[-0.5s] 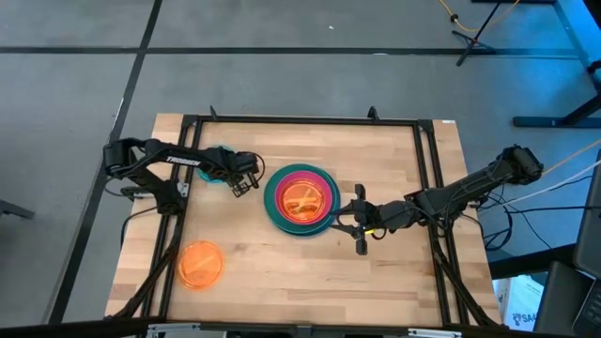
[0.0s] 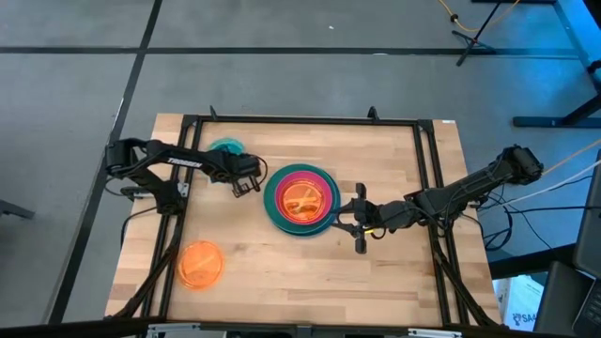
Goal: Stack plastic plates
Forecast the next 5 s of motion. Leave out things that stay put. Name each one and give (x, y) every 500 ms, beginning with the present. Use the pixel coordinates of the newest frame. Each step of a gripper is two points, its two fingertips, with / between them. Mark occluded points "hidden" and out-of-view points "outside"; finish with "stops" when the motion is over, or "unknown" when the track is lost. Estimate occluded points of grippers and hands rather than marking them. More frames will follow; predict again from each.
small translucent teal plate: (224, 157) (254, 173) (284, 189) (302, 198) stops
small translucent orange plate: (200, 264) (200, 264) (200, 264) (200, 264) (200, 264) (200, 264) (200, 264) (201, 264) (205, 259) (230, 240) (263, 219)
robot's left gripper: (236, 170)/(236, 170) (269, 185)/(269, 185) (292, 221)/(292, 221) (290, 211)/(289, 218) (262, 243)/(262, 252) (235, 280)/(237, 287) (216, 277)/(219, 284) (217, 275)/(221, 282) (216, 271)/(218, 275) (223, 263)/(223, 263) (265, 239)/(265, 239)
robot's right gripper: (329, 223)/(330, 212) (329, 222)/(330, 212) (329, 222)/(330, 212) (329, 222)/(330, 212) (328, 220)/(329, 209) (322, 225)/(322, 214) (325, 245)/(323, 234) stops

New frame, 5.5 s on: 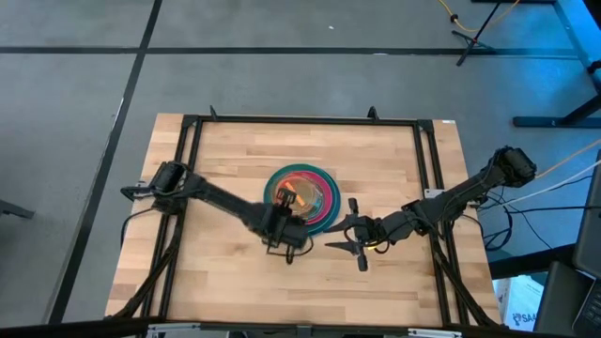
robot's left gripper: (286, 212)/(286, 212) (294, 215)/(294, 217) (294, 220)/(292, 226) (287, 214)/(286, 221) (266, 204)/(266, 211) (246, 189)/(246, 196) (240, 183)/(240, 189) stops
robot's right gripper: (325, 243)/(324, 232) (325, 240)/(324, 229) (324, 238)/(324, 227) (323, 230)/(323, 218) (320, 216)/(320, 205) (340, 206)/(340, 196) (369, 188)/(369, 182) (381, 184)/(381, 184) stops

